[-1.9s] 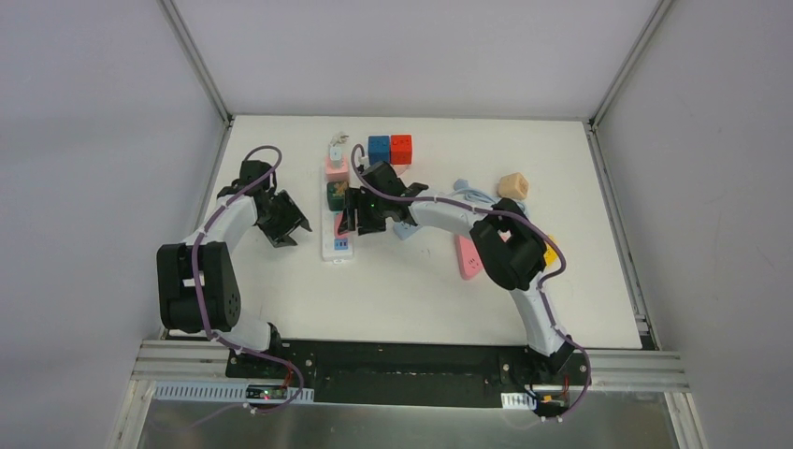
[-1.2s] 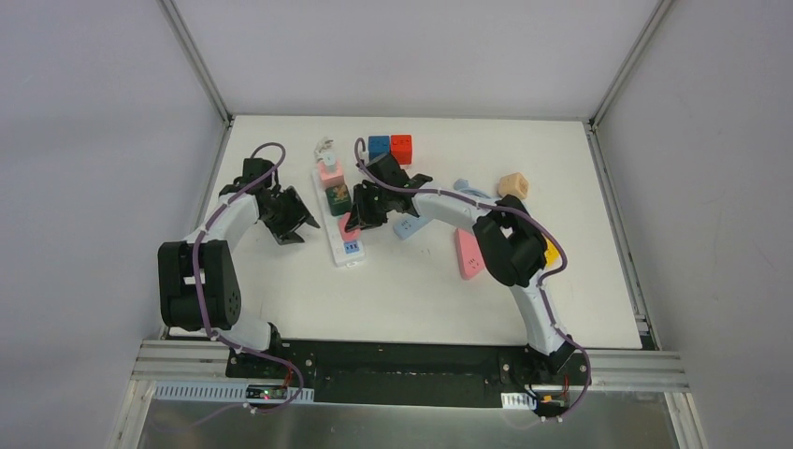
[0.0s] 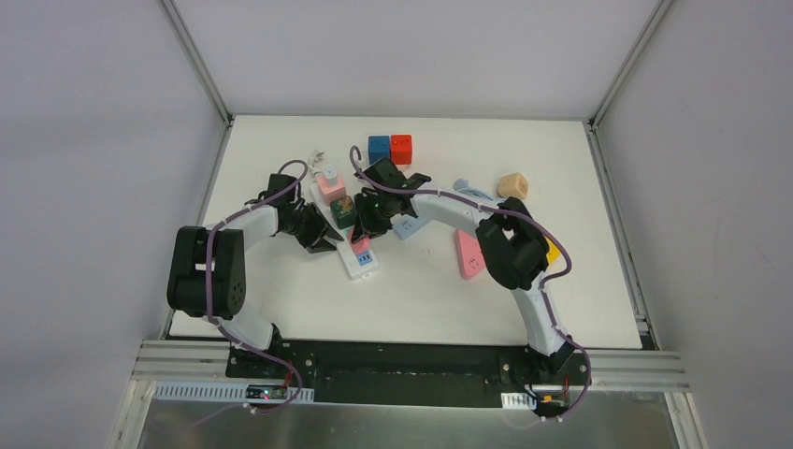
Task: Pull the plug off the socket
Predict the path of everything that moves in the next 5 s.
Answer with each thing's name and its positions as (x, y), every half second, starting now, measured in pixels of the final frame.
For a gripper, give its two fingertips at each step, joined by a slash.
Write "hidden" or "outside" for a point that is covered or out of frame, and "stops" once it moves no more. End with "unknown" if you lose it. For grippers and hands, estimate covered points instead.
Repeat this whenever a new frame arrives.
white power strip: (343, 227) (343, 227) (343, 227) (343, 227) (343, 227) (343, 227) (342, 224) (346, 226) (356, 240) stops
flat pink plug: (361, 241) (356, 241) (385, 239) (415, 273) (419, 282) stops
pink cube adapter: (331, 187) (331, 187) (331, 187) (331, 187) (331, 187) (331, 187) (330, 184) (332, 185) (341, 199) stops
robot's left gripper: (337, 245)/(343, 239) (333, 246)/(339, 240) (319, 238)/(334, 226) (259, 212)/(290, 192) (221, 212)/(251, 187) (238, 213)/(269, 191) (266, 228)/(292, 207) (285, 236)/(307, 216) (319, 238)/(336, 223) (330, 237)/(343, 225) (336, 234)/(342, 228)
robot's right gripper: (354, 241)/(357, 241) (351, 239)/(354, 238) (386, 226)/(390, 225) (410, 278)/(413, 278) (410, 265)/(434, 262) (357, 215)/(386, 208) (331, 218)/(360, 208) (333, 214)/(352, 207) (346, 233)/(367, 224) (346, 227)/(364, 220) (345, 227)/(363, 220)

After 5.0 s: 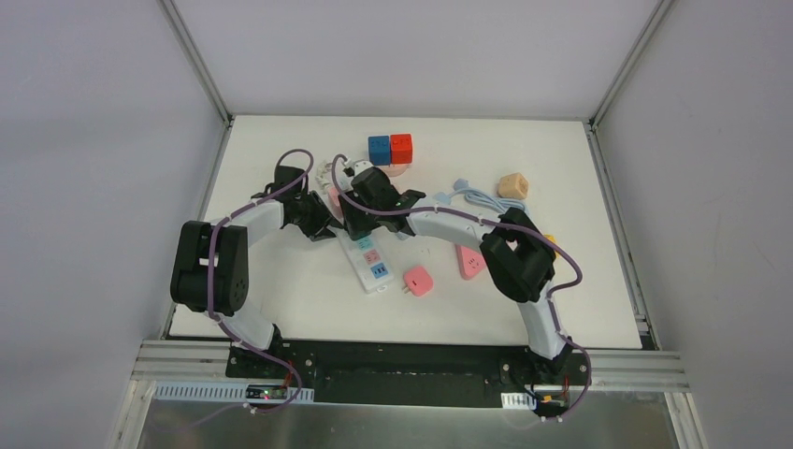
dark green cube adapter: hidden hidden hidden hidden hidden hidden (424, 222) (432, 242) (430, 231) stops
robot's left gripper: (336, 234)/(342, 228) (336, 235)/(341, 230) (336, 235)/(341, 231) (336, 236)/(340, 232) (336, 236)/(341, 232) (336, 236)/(344, 229) (312, 215)/(325, 207) (302, 212)/(316, 204) (300, 211)/(314, 203) (315, 205)/(325, 194) (322, 206)/(331, 195)
robot's right gripper: (345, 227)/(363, 220) (344, 228)/(363, 220) (344, 229)/(363, 220) (345, 228)/(363, 220) (345, 225)/(363, 217) (350, 197)/(370, 190) (415, 234)/(434, 231) (424, 244)/(449, 241) (411, 222)/(442, 220) (339, 179)/(359, 176) (328, 193)/(349, 187)

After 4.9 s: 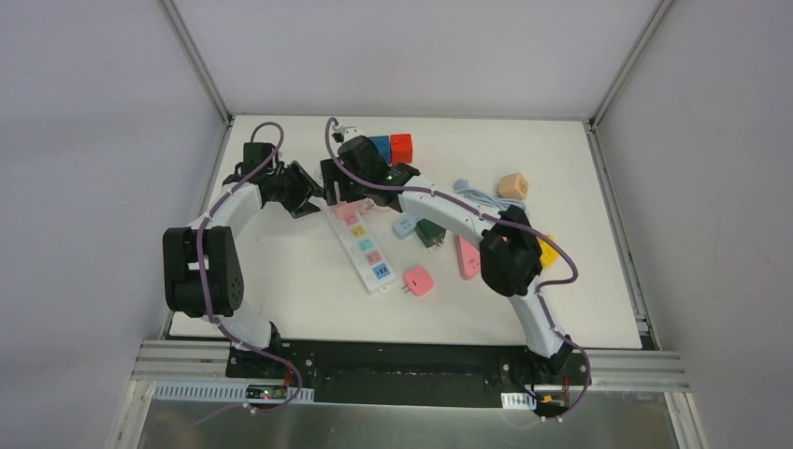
small white charger: hidden hidden hidden hidden hidden hidden hidden hidden (339, 139) hidden (444, 269)
robot's left gripper: (321, 205)/(330, 194) (325, 207)/(333, 196) (327, 205)/(334, 195) (327, 200)/(334, 191) (335, 205)/(338, 201) (335, 210)/(337, 207) (336, 211)/(338, 208) (336, 211)/(338, 208) (335, 208)/(340, 203) (323, 197)/(334, 190) (315, 202)/(326, 195)
robot's right gripper: (326, 194)/(350, 188) (336, 194)/(347, 190) (339, 192)/(346, 189) (338, 192)/(346, 189) (338, 193)/(345, 190) (342, 196)/(349, 193) (340, 197)/(347, 193) (337, 183)/(345, 180) (367, 163)/(376, 161) (423, 229)/(431, 228) (439, 273)/(447, 273)

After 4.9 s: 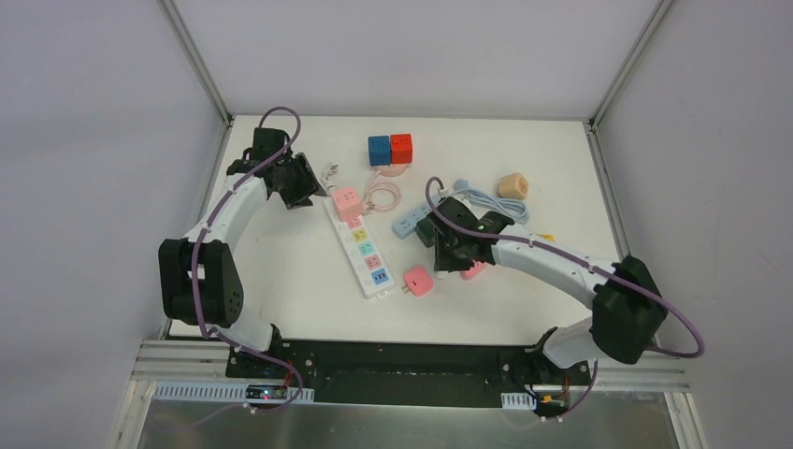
white power strip: (361, 248) (361, 248) (361, 248) (361, 248) (361, 248) (360, 246) (359, 246) (368, 263) stops
pink cube adapter: (347, 203) (347, 203) (347, 203) (347, 203) (347, 203) (345, 202) (344, 201) (351, 217) stops
robot's left gripper: (315, 200)/(326, 193) (313, 206)/(325, 199) (310, 228)/(322, 221) (317, 233)/(326, 224) (314, 215)/(331, 199) (319, 210)/(331, 198) (324, 205)/(330, 200) (330, 219)/(335, 215) (331, 228)/(336, 223) stops
robot's right gripper: (437, 268)/(446, 268) (428, 261)/(454, 260) (376, 209)/(410, 210) (338, 196)/(369, 194) (334, 208)/(360, 201) (334, 208)/(353, 201) (332, 208)/(351, 201) (341, 224)/(359, 216) (338, 231)/(357, 223) stops

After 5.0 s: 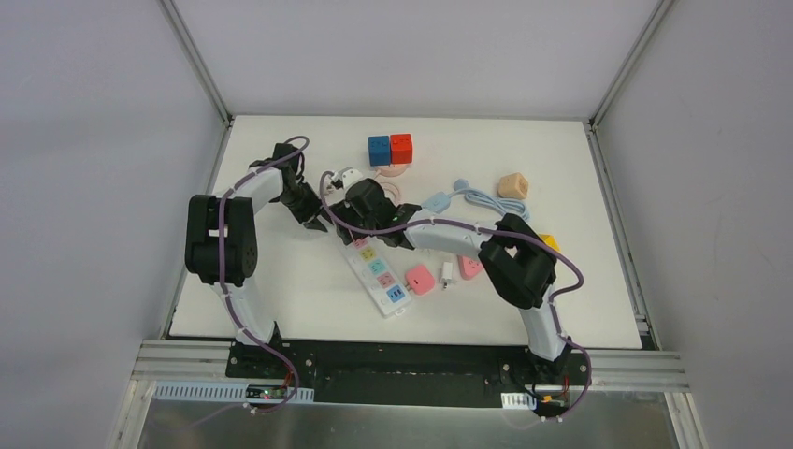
white power strip: (370, 267) (376, 264) (382, 263) (385, 263) stops
flat pink plug: (420, 279) (424, 274) (429, 267) stops
pink cube adapter: (351, 223) (354, 221) (355, 222) (352, 212) (349, 202) (354, 265) (355, 283) stops
robot's left gripper: (332, 229)/(336, 225) (334, 230)/(338, 227) (336, 233)/(339, 230) (339, 235)/(342, 232) (342, 232)/(348, 227) (314, 206)/(325, 199) (294, 229)/(313, 215) (296, 229)/(316, 214) (303, 215)/(328, 196) (316, 187)/(339, 167) (351, 167)/(365, 145)
robot's right gripper: (337, 232)/(355, 220) (342, 227)/(359, 218) (343, 228)/(361, 216) (347, 225)/(365, 214) (342, 210)/(360, 200) (354, 281)/(370, 269) (342, 289)/(369, 271) (331, 252)/(364, 240) (400, 149)/(433, 156) (399, 139)/(427, 148) (401, 129)/(417, 143)

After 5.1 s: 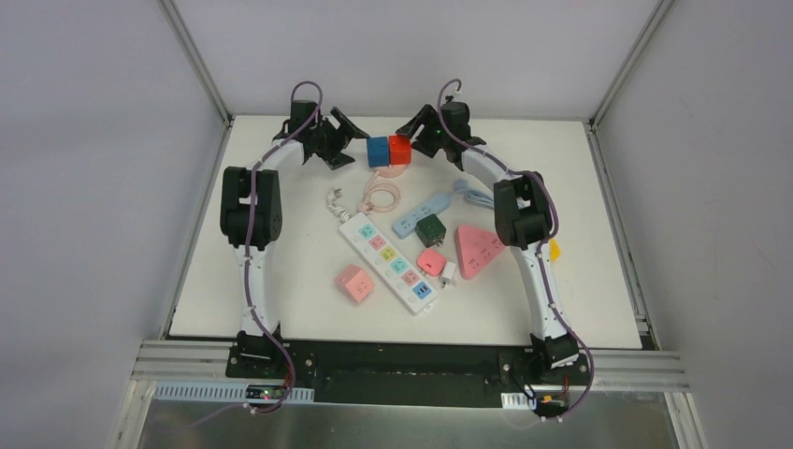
blue cube adapter: (378, 151) (382, 162) (389, 171) stops
red cube adapter: (400, 150) (402, 169) (408, 185) (407, 186) (406, 187) stops
round pink socket with cord: (388, 175) (383, 187) (382, 197) (382, 197) (382, 197) (379, 196) stops
robot's left gripper: (356, 156)/(369, 135) (376, 150)/(385, 136) (382, 166)/(395, 150) (376, 172)/(392, 158) (380, 181)/(396, 167) (381, 182)/(394, 169) (384, 180)/(393, 171) stops
robot's right gripper: (397, 131)/(410, 143) (405, 149)/(411, 157) (397, 148)/(420, 154) (404, 174)/(428, 167) (400, 190)/(419, 179) (397, 189)/(414, 181) stops

